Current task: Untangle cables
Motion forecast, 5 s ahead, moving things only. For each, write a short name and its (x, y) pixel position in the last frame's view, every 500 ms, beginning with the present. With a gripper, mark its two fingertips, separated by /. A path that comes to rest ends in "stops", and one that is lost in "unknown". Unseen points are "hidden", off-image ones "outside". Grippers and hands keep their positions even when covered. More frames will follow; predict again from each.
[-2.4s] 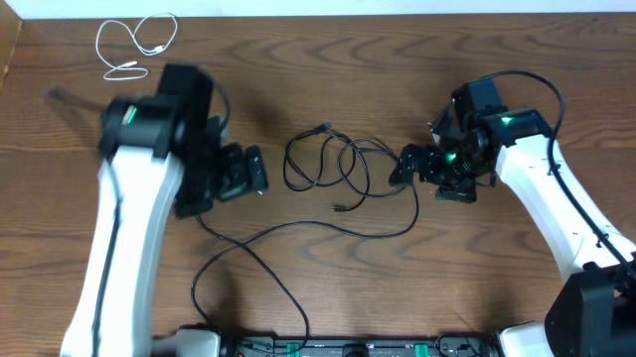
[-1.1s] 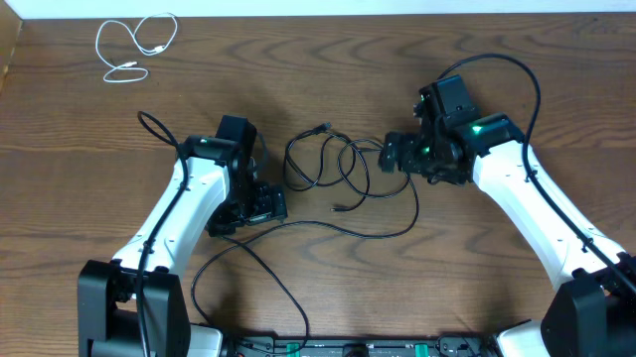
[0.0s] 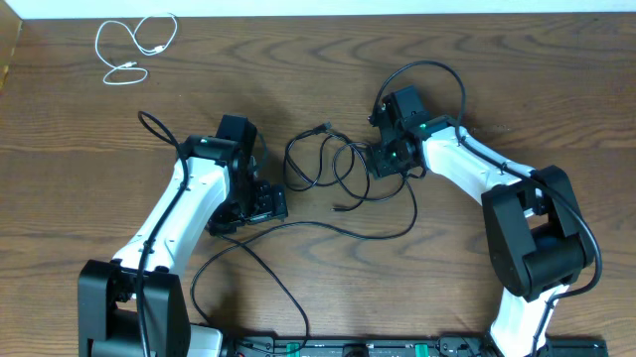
long black cable: (304, 234) (303, 218) (313, 209) (328, 205) (341, 202) (340, 202) (337, 192) (344, 186) (351, 184) (347, 187) (346, 188)
robot's left gripper: (236, 230)/(281, 217) (237, 230)/(282, 217) (237, 230)/(282, 217) (284, 221)/(322, 216) (322, 210)/(356, 189) (332, 228)/(355, 184) (322, 219)/(333, 180) (312, 206)/(318, 175) (308, 197)/(312, 178) (306, 189)/(309, 161) (311, 192)/(314, 170)
robot's right gripper: (368, 166)/(390, 159) (394, 135)/(394, 135) (456, 101)/(456, 101) (482, 118)/(482, 118) (468, 118)/(468, 118) (465, 118)/(465, 118) (452, 102)/(452, 102) (450, 84)/(450, 84) (468, 82)/(468, 82) (461, 98)/(461, 98) (455, 79)/(455, 79)

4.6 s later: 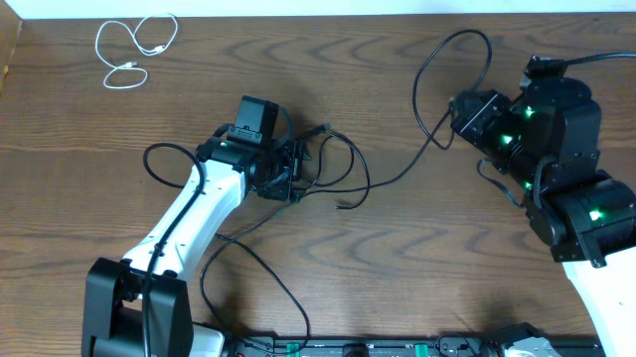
long black cable: (346, 189) (346, 187) (341, 194) (320, 239) (287, 201) (272, 158) (225, 130) (157, 159) (148, 154) (140, 152) (129, 153)
robot's left gripper: (305, 189)/(308, 159) (312, 189)/(314, 173) (312, 184)/(312, 183) (308, 188)/(309, 187) (285, 124)/(287, 123) (259, 34)/(261, 33) outside outside (16, 27)/(26, 13) (46, 81)/(81, 43) (46, 175)/(79, 136)
robot's right gripper: (460, 93)/(460, 93) (455, 79)/(455, 79) (465, 105)/(465, 105) (461, 116)/(510, 145) (450, 131)/(501, 156) (445, 140)/(497, 163) (446, 146)/(499, 168) (442, 148)/(493, 169) (437, 149)/(489, 170) (425, 155)/(476, 173) (417, 158)/(466, 175)

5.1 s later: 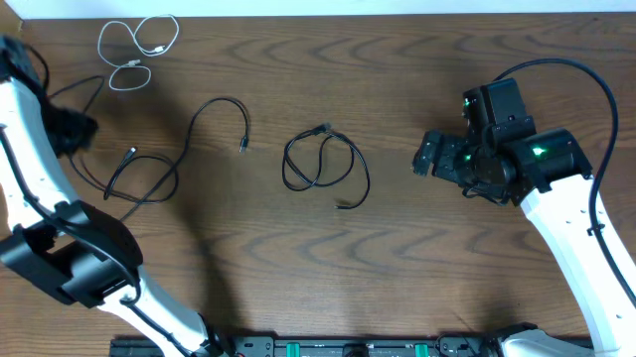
long black cable: (127, 154) (121, 152) (117, 152) (116, 152) (113, 155) (115, 134) (117, 106) (106, 120) (103, 132) (108, 136) (109, 138)
robot's left gripper: (56, 193)/(87, 154) (95, 226)/(119, 190) (112, 226)/(129, 197) (116, 231)/(134, 198) (113, 225)/(123, 205) (125, 198)/(126, 195) (94, 91)/(94, 88) (67, 154)/(67, 151) (68, 160)/(65, 124) (87, 169)/(100, 130) (70, 182)/(93, 154)
robot's right gripper: (416, 159)/(466, 175) (415, 158)/(465, 174) (414, 154)/(463, 170) (412, 154)/(460, 170) (411, 154)/(459, 170) (410, 153)/(459, 168) (410, 152)/(459, 168) (410, 151)/(458, 167) (409, 149)/(457, 164) (407, 150)/(455, 165) (395, 156)/(443, 168)

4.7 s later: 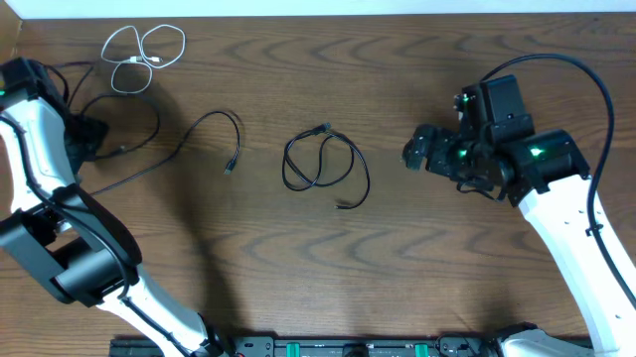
long black cable: (109, 137) (109, 139) (108, 141) (100, 148) (99, 149) (99, 149) (99, 149) (99, 149) (99, 147) (98, 142) (97, 119)
robot's left gripper: (74, 184)/(94, 149) (87, 181)/(113, 155) (109, 195)/(135, 165) (121, 187)/(133, 142) (126, 182)/(138, 137) (174, 163)/(206, 132) (200, 136)/(236, 118) (217, 147)/(246, 132) (225, 140)/(238, 135) (221, 114)/(222, 113) (213, 44)/(214, 42)
robot's right gripper: (404, 151)/(452, 166) (395, 157)/(444, 168) stops

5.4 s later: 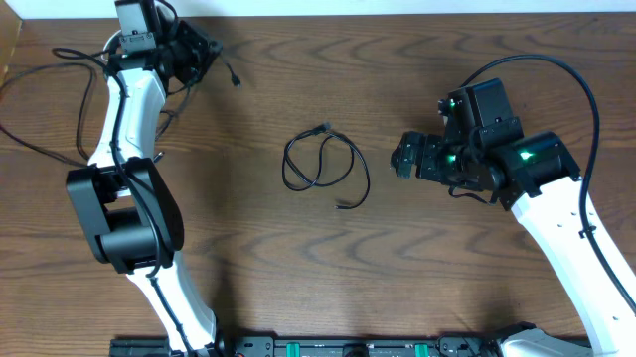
long black cable: (101, 111) (107, 120) stops
robot's left gripper: (218, 49)/(219, 47) (182, 95)/(192, 75) (219, 122)/(238, 110) (281, 161)/(302, 154) (289, 163)/(309, 157) (292, 166)/(330, 162) (286, 172)/(334, 170) stops

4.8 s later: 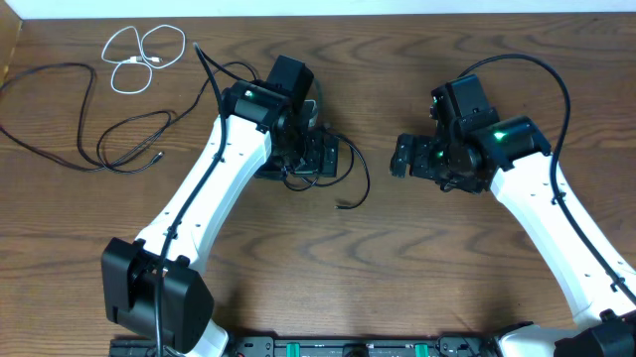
short black cable: (326, 163) (326, 163) (326, 163) (326, 163) (326, 163) (336, 153) (344, 145) (344, 149) (361, 152) (355, 191) (331, 200)
robot's left gripper: (285, 173)/(334, 171) (284, 177)/(332, 174) (289, 173)/(336, 173) (310, 172)/(348, 175) (317, 175)/(329, 176) (335, 173)/(336, 173) (332, 141)/(334, 141) (333, 140)/(335, 140) (358, 140)/(359, 140) (294, 175)/(295, 175) (275, 169)/(277, 168)
robot's right gripper: (392, 163)/(441, 174) (392, 163)/(441, 174) (379, 170)/(425, 182) (374, 173)/(419, 186) (375, 176)/(420, 189) (378, 176)/(423, 188) (381, 166)/(428, 176) (349, 170)/(384, 173) (369, 162)/(382, 163) (419, 176)/(419, 176) (416, 130)/(416, 130)

